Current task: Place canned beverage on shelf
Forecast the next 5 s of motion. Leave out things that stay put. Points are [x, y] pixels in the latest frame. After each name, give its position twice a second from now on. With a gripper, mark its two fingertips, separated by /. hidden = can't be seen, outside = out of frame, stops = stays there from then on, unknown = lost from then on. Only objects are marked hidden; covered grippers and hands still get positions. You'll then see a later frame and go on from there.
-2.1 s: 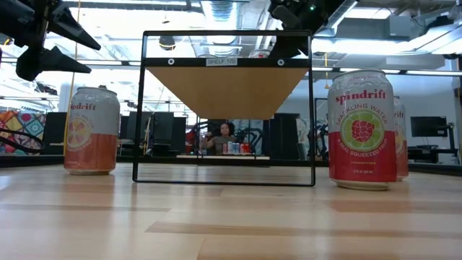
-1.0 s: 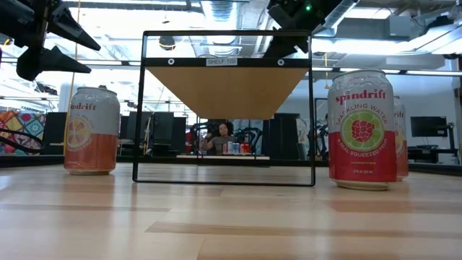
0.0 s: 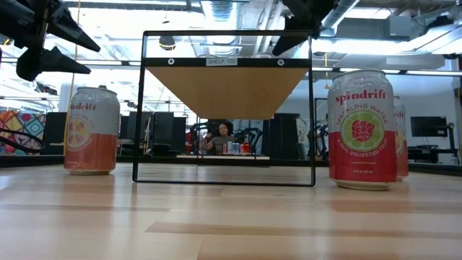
robot's right gripper: [273, 59]/[273, 59] [269, 58]/[269, 58] [267, 56]/[267, 56] [259, 65]/[259, 65] [257, 72]/[257, 72] [257, 72]/[257, 72] [255, 71]/[255, 71] [255, 71]/[255, 71] [250, 47]/[250, 47] [292, 9]/[292, 14] [348, 29]/[345, 45]

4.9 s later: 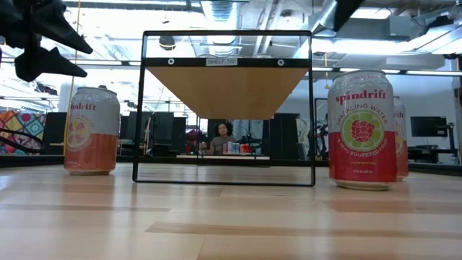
white and coral Spindrift can: [385, 138] [383, 138] [382, 138] [380, 138] hidden [326, 69] [287, 45] [273, 41] [271, 46] [266, 50] [265, 51]
robot's right gripper: [343, 20]/[339, 37] [389, 74]/[380, 83] [386, 106]/[378, 111] [386, 127]/[378, 131] [367, 106]/[361, 113] [327, 57]/[326, 63] [291, 29]/[285, 40] [284, 38]/[269, 48] [281, 38]/[262, 50] [265, 35]/[249, 45] [273, 0]/[263, 15]

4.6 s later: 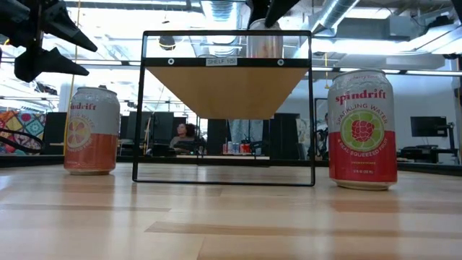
white and coral Spindrift can: [265, 51] [265, 51] [265, 51] [263, 51] [258, 54] [252, 56] [239, 59] [224, 62] [217, 62] stops
robot's right gripper: [263, 33]/[247, 43] [283, 2]/[277, 17] [286, 27]/[289, 35] [283, 49]/[283, 49] [270, 51]/[270, 51] [268, 47]/[268, 47] [256, 54]/[256, 54] [235, 58]/[235, 58] [239, 62]/[239, 62] [232, 57]/[232, 57] [235, 60]/[235, 60]

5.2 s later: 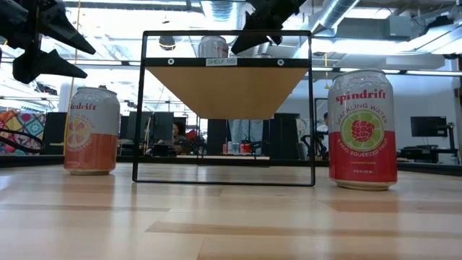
white and coral Spindrift can: [213, 62] [209, 63] [208, 63] [206, 64] stops
robot's left gripper: [88, 72]/[93, 49] [88, 72]/[93, 49] [88, 72]/[93, 49] [88, 72]/[93, 49] [88, 72]/[93, 49] [88, 72]/[93, 49] [88, 72]/[93, 49] [89, 72]/[93, 49] [89, 72]/[93, 49] [87, 65]/[85, 40] [93, 62]/[83, 40]
robot's right gripper: [230, 59]/[230, 59] [226, 62]/[226, 62] [228, 58]/[228, 58] [225, 63]/[225, 63] [223, 61]/[223, 61] [222, 59]/[222, 59] [222, 61]/[222, 61] [218, 55]/[218, 55] [222, 62]/[222, 62] [233, 39]/[233, 39] [246, 28]/[249, 36]

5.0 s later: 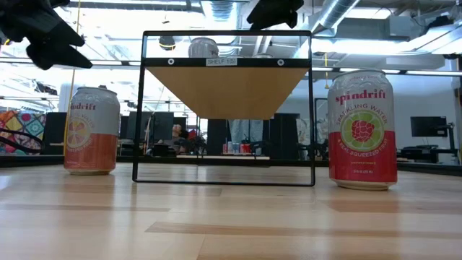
white and orange Spindrift can: [92, 131] [92, 131] [92, 131] [92, 131] [92, 131] [94, 120] [96, 108] [107, 68] [130, 24] [155, 17] [181, 24]
robot's left gripper: [93, 62]/[83, 40] [105, 83]/[94, 67] [108, 92]/[94, 82] [103, 110]/[97, 95] [99, 137]/[91, 132] [100, 150]/[95, 148] [106, 134]/[107, 127] [102, 84]/[105, 78] [138, 46]/[148, 39] [155, 32]/[169, 17] [186, 47]/[201, 32]
robot's right gripper: [246, 28]/[249, 36] [246, 24]/[249, 38] [246, 30]/[250, 43] [246, 31]/[250, 45] [246, 37]/[252, 50] [247, 41]/[253, 53] [246, 35]/[252, 49] [244, 24]/[249, 39] outside/[245, 9] outside outside

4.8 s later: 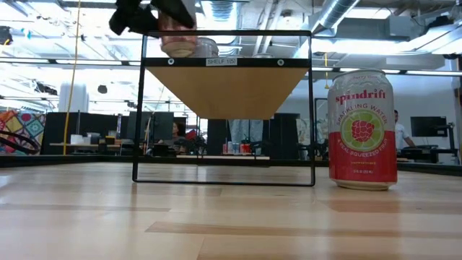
white and orange Spindrift can: [178, 21] [186, 29] [194, 37] [198, 40] [198, 40] [198, 40] [198, 40] [198, 41] [199, 41] [204, 38] [219, 32]
robot's left gripper: [180, 37]/[195, 23] [192, 58]/[208, 45] [194, 64]/[213, 48] [193, 48]/[209, 26] [166, 33]/[176, 5] [152, 36]/[161, 7] [143, 42]/[151, 13] [132, 46]/[140, 18] [133, 47]/[141, 22] stops
robot's right gripper: outside outside outside outside outside outside outside/[192, 6] [191, 11]/[196, 26] [194, 21]/[198, 36] [197, 25]/[200, 38] [234, 23]/[220, 33]

